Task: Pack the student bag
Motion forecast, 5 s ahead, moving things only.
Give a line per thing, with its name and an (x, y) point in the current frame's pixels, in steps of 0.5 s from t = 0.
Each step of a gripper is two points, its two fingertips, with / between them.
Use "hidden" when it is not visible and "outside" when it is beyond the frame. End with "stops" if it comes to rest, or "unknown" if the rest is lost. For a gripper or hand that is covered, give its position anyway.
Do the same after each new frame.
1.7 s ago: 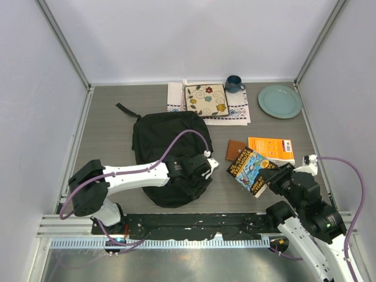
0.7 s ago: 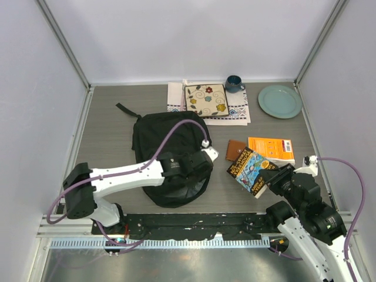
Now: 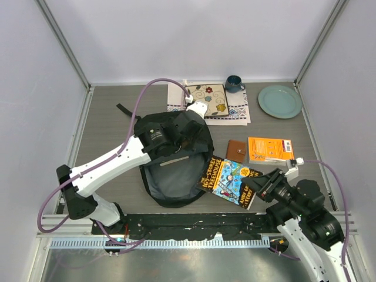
black and blue Treehouse book: (229, 182) (216, 174) (201, 170) (186, 167) (183, 151) (173, 149) (171, 153) (177, 152) hidden hidden hidden
robot's left gripper: (192, 139)/(192, 139) (197, 132)/(197, 132) (200, 132)/(200, 132) (198, 134)/(198, 134) (195, 135)/(195, 135) (191, 137)/(191, 137) (192, 140)/(192, 140) (192, 140)/(192, 140) stops
robot's right gripper: (242, 179)/(243, 181) (227, 171)/(228, 174) (217, 163)/(218, 166) (196, 164)/(197, 166) (190, 150)/(191, 152) (178, 149)/(179, 151) (180, 160)/(182, 163) (189, 161)/(190, 163) (178, 151)/(179, 154) (182, 147)/(185, 155) (176, 153)/(184, 162)

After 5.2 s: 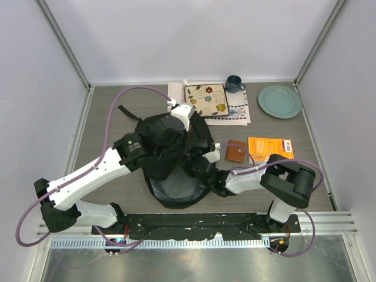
robot's left gripper: (192, 143)/(192, 143) (192, 143)/(192, 143) (192, 143)/(192, 143) (191, 142)/(191, 142) (193, 143)/(193, 143) (192, 145)/(192, 145) (193, 147)/(193, 147) (194, 150)/(194, 150) (196, 157)/(196, 157) (190, 170)/(206, 176) (188, 167)/(206, 174)
robot's right gripper: (176, 156)/(180, 161) (174, 153)/(174, 154) (182, 157)/(182, 158) (184, 162)/(184, 162) (181, 154)/(182, 155) (196, 165)/(202, 168) (212, 175)/(223, 179) (209, 174)/(215, 177) (214, 174)/(214, 174) (220, 172)/(229, 177) (242, 155)/(258, 165)

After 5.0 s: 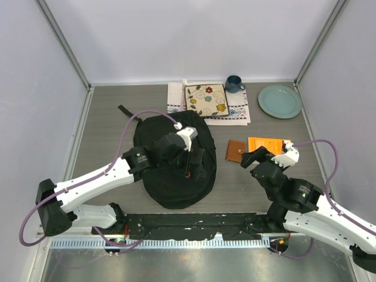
robot's left gripper: (188, 167)/(207, 174) (191, 163)/(210, 169) (212, 142)/(231, 148) (231, 137)/(249, 138) (247, 141)/(263, 141) (248, 149)/(263, 147) (247, 150)/(263, 148) (245, 148)/(258, 146) stops
robot's right gripper: (244, 155)/(260, 164) (258, 149)/(279, 159) (275, 144)/(291, 159) (284, 139)/(297, 154) (286, 142)/(298, 156) (290, 143)/(303, 158) (280, 143)/(292, 156) (279, 138)/(286, 147) (279, 140)/(285, 147) (280, 145)/(286, 152) (283, 147)/(283, 148)

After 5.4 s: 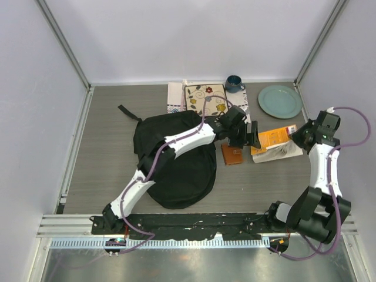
orange paperback book: (276, 143) (268, 125) (248, 117) (243, 117) (241, 120) (217, 128) (195, 142) (183, 157) (181, 160) (184, 155) (193, 150)
robot's left gripper: (244, 147)/(260, 146) (223, 125)/(240, 126) (205, 123)/(220, 123) (210, 123)/(223, 124) (221, 124)/(226, 125) (210, 132)/(211, 133) (180, 148)/(182, 149) (172, 160)/(174, 160) (170, 163)/(172, 163) (172, 161)/(174, 161) (181, 152)/(183, 152)
robot's right gripper: (291, 137)/(291, 138) (285, 119)/(286, 120) (269, 110)/(269, 111) (264, 108)/(264, 108) (259, 110)/(259, 110) (262, 111)/(271, 118) (253, 125)/(264, 128) (248, 139)/(260, 144) (247, 145)/(259, 149) (242, 138)/(251, 142) (229, 138)/(237, 138)

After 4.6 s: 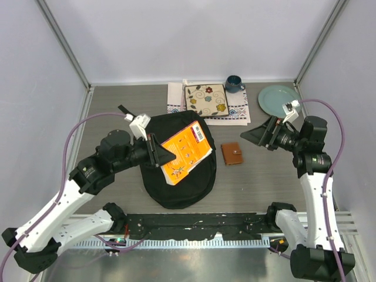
orange paperback book: (185, 153) (196, 149) (204, 152) (209, 154) (210, 156) (211, 156) (214, 152) (235, 139) (248, 136) stops
robot's left gripper: (173, 155)/(175, 155) (185, 149)/(186, 150) (195, 151)/(196, 152) (195, 154)/(196, 154) (195, 154)/(196, 155) (195, 154)/(196, 155) (177, 147)/(191, 149) (167, 168)/(186, 174) (187, 182)/(203, 197) (195, 190)/(204, 201) (200, 195)/(200, 195)
robot's right gripper: (242, 135)/(250, 138) (221, 143)/(227, 142) (215, 146)/(219, 144) (219, 150)/(219, 145) (221, 151)/(221, 148) (221, 151)/(221, 148) (220, 146)/(221, 145) (243, 137)/(245, 138) (256, 134)/(258, 135) stops

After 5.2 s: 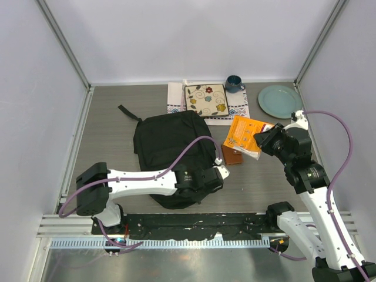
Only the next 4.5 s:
orange paperback book: (248, 137) (251, 147) (235, 166) (222, 178) (219, 173) stops
robot's left gripper: (199, 194)/(199, 194) (184, 157)/(184, 157) (181, 142)/(181, 142) (188, 139)/(188, 139) (193, 139)/(196, 140) (189, 169)/(204, 177) (194, 171)/(206, 177) (198, 172)/(198, 172) (202, 150)/(202, 150) (203, 147)/(203, 147)
robot's right gripper: (256, 136)/(258, 137) (260, 146)/(263, 147) (245, 168)/(246, 169) (233, 176)/(234, 177) (230, 170)/(231, 172) (230, 171)/(231, 173) (230, 172)/(231, 173) (231, 172)/(232, 174) (233, 176)/(233, 178) (228, 171)/(228, 173)

